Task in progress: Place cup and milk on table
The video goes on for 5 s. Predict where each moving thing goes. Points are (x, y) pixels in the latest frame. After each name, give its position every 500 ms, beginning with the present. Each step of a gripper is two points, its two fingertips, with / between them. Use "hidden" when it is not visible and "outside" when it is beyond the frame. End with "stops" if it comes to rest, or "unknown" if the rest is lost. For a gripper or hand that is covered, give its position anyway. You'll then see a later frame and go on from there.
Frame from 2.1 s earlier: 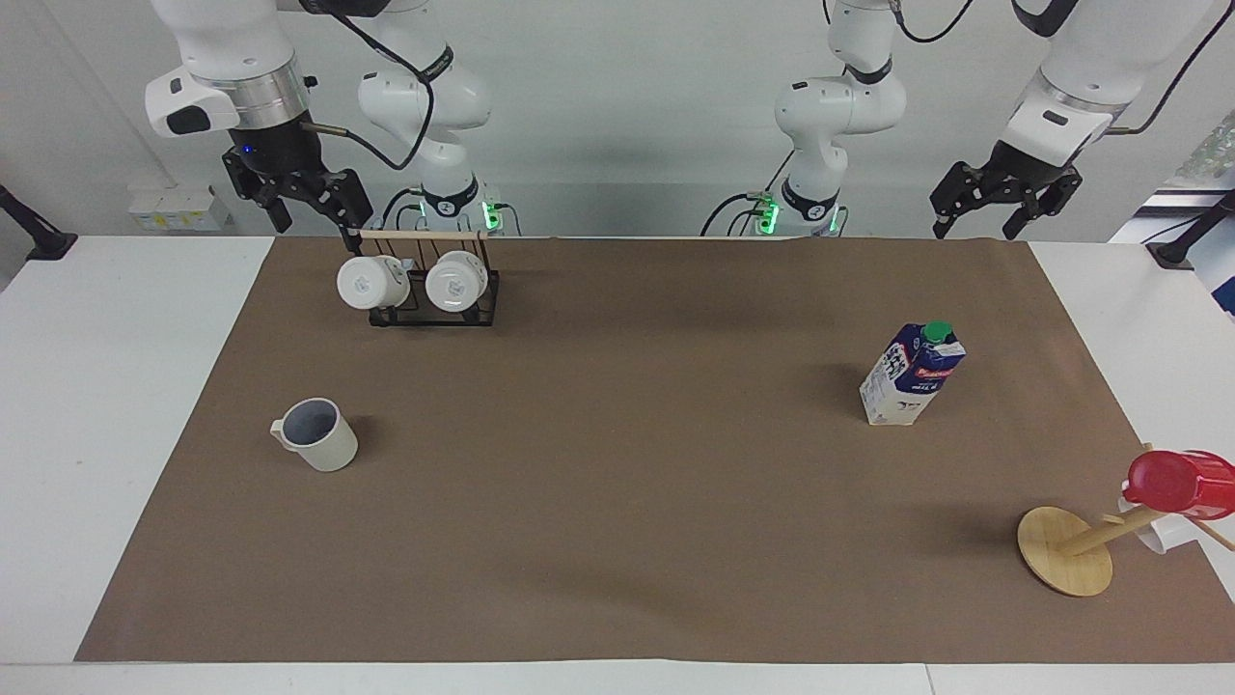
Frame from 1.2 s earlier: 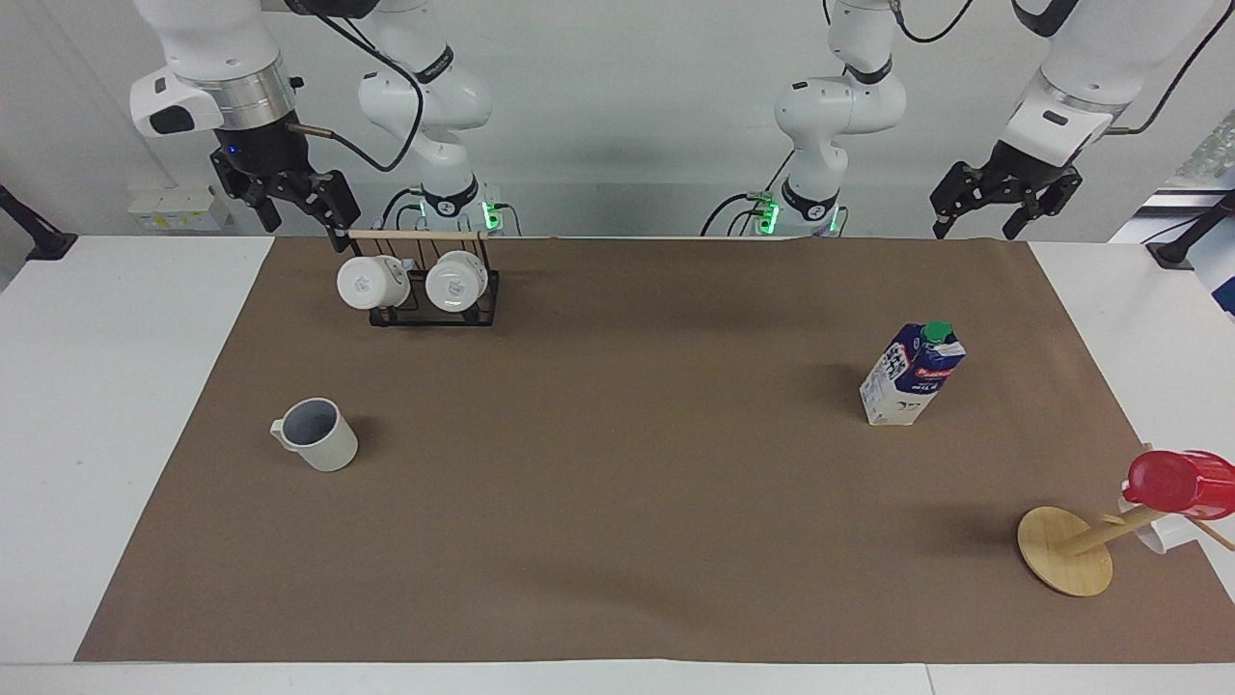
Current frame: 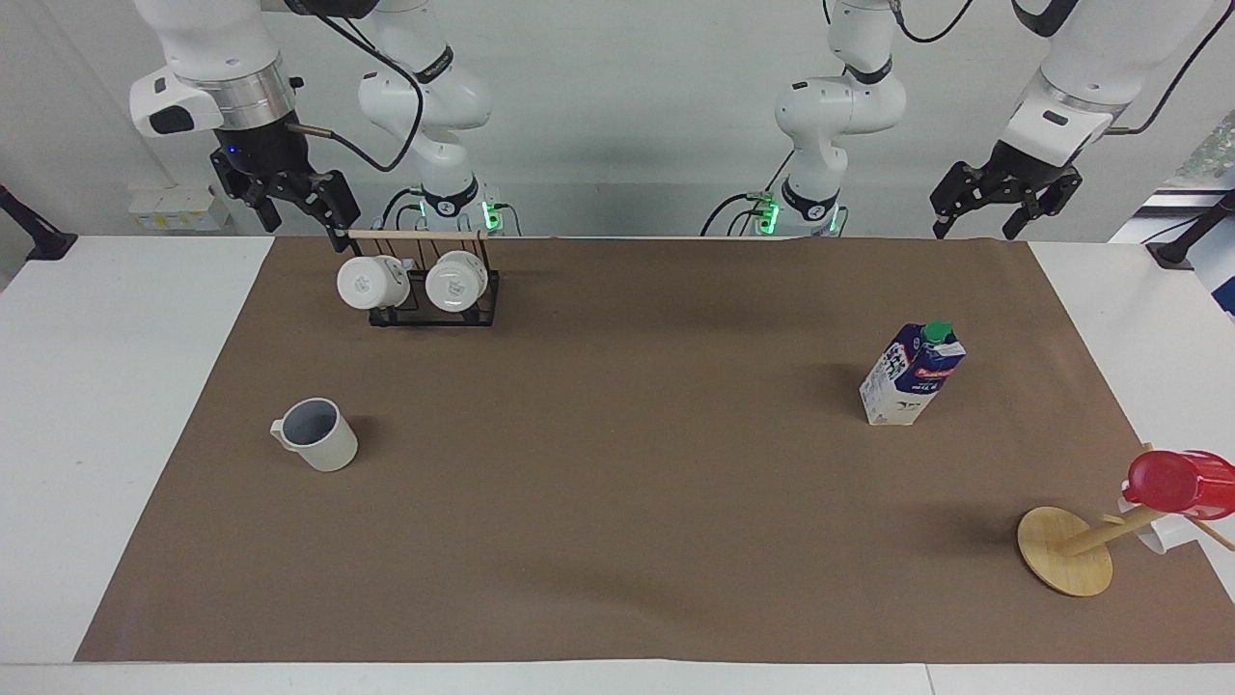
robot's right gripper: (275, 228)/(340, 247) (274, 230)/(339, 248) (273, 231)/(339, 249) (270, 236)/(336, 253) (269, 237)/(337, 253) (268, 240)/(336, 255) (254, 263)/(324, 276) (276, 328)/(342, 340) (285, 387)/(346, 397) (293, 411)/(350, 419) (307, 426)/(363, 432)

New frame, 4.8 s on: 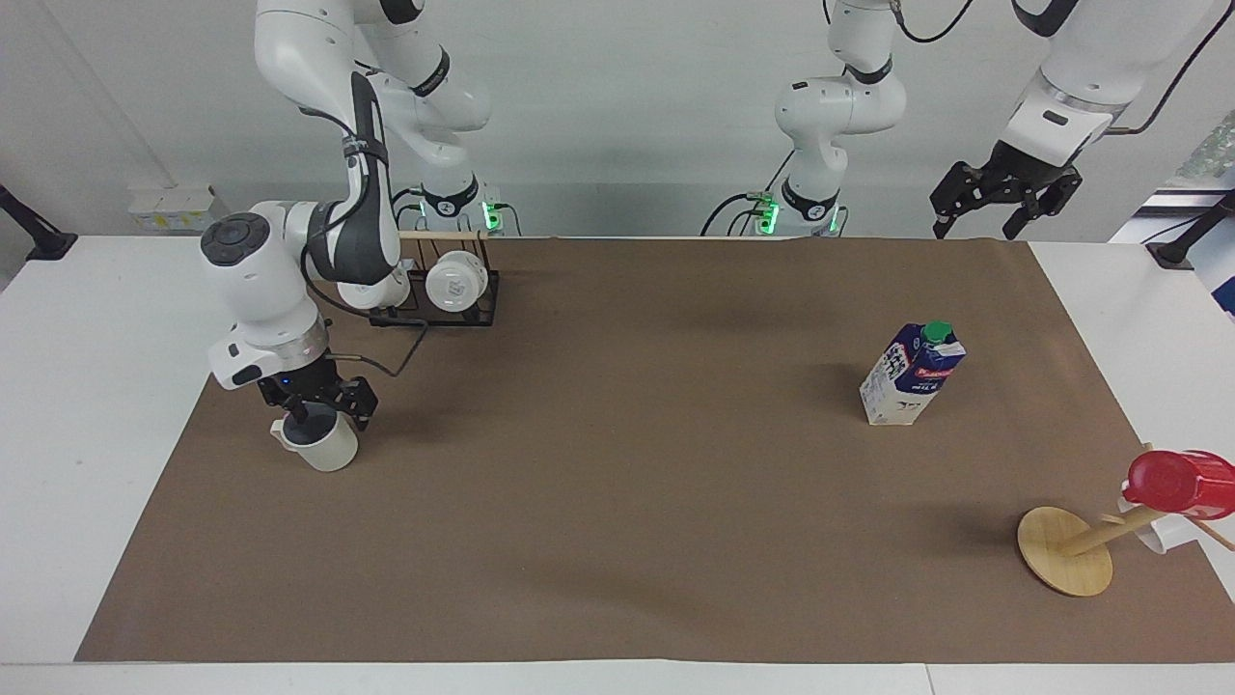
white mug with dark interior: (316, 434) (316, 434) (316, 443) (357, 437) (455, 412) (553, 378) (634, 352) (672, 352) (680, 361) stops
robot's left gripper: (942, 234)/(1007, 234) (942, 234)/(1007, 234) (942, 234)/(1007, 234) (936, 233)/(1001, 234) (935, 237)/(1001, 238) (902, 294)/(965, 299) (935, 311)/(998, 318) (912, 336)/(972, 343) (909, 347)/(961, 354) (917, 351)/(950, 356) (920, 351)/(952, 355)
robot's right gripper: (304, 421)/(361, 427) (312, 431)/(362, 436) (335, 438)/(342, 438) (368, 429)/(370, 429) (488, 405)/(491, 405) (586, 362)/(588, 363) (667, 342)/(669, 343) (702, 350)/(704, 350) (709, 359)/(712, 359) (702, 361)/(725, 365) (677, 341)/(735, 351)

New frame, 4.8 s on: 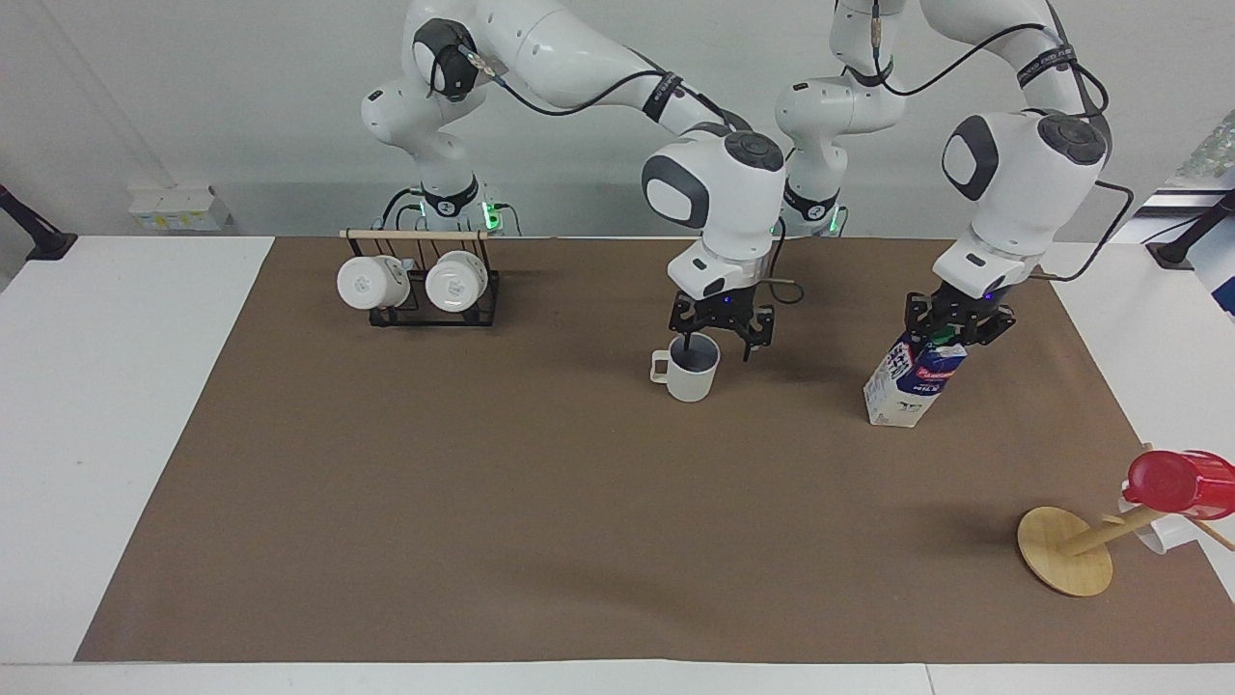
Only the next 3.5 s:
blue and white milk carton: (915, 376) (862, 367) (810, 357) (783, 349) stops
robot's left gripper: (918, 352)/(950, 356) (907, 343)/(939, 345) (811, 330)/(841, 330) (783, 327)/(812, 326) (780, 328)/(809, 328) (777, 332)/(807, 332) (771, 312)/(829, 313) (843, 246)/(910, 250)
robot's right gripper: (690, 351)/(740, 360) (607, 316)/(669, 330) (435, 281)/(499, 298) (309, 250)/(374, 265) (293, 230)/(360, 245) stops

